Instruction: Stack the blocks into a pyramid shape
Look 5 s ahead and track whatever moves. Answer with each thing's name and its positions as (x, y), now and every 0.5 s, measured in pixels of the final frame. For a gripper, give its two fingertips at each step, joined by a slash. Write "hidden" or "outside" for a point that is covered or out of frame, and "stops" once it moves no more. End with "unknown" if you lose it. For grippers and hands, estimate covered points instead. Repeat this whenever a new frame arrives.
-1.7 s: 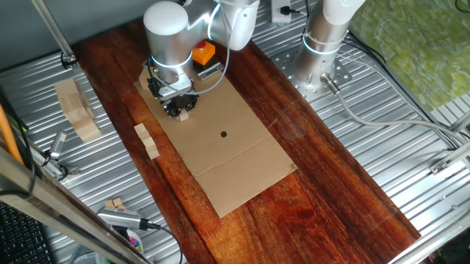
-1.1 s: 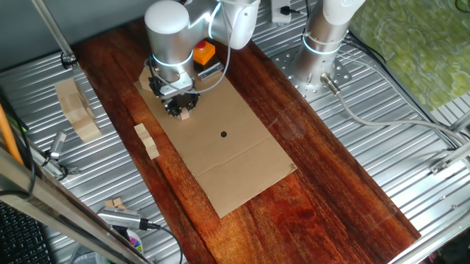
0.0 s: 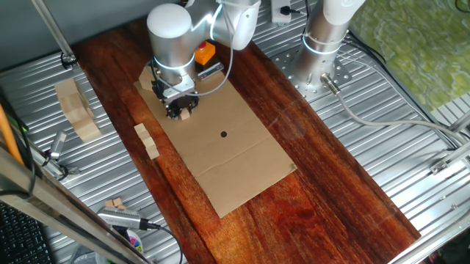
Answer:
gripper: (189, 114)/(180, 118) (191, 112)/(176, 120) (191, 111)/(176, 118) (191, 108)/(175, 116) (183, 108)/(167, 116) (166, 111)/(150, 118) (149, 118)/(133, 126) (148, 123)/(132, 131) (149, 126)/(133, 134) (151, 128)/(135, 135) (149, 129)/(141, 133)

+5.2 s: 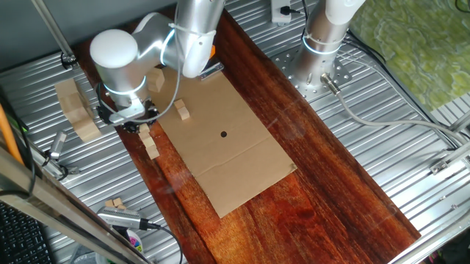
small wooden cube: (143, 128) (145, 121) (159, 114) (170, 113) (179, 113) stops
gripper: (148, 128)/(141, 131) (149, 121)/(142, 124) (161, 114)/(154, 117) (177, 111)/(169, 114) (184, 114)/(176, 117) stops

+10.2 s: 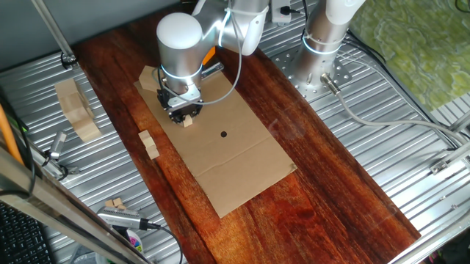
gripper: (190, 120)/(183, 124) (191, 120)/(181, 124) (192, 120)/(182, 124) (194, 119)/(184, 124) (195, 119)/(184, 123) (196, 118)/(182, 124) (196, 117)/(181, 123) (192, 112)/(176, 119) (180, 113)/(164, 120) (164, 124)/(147, 131) (159, 129)/(142, 136)

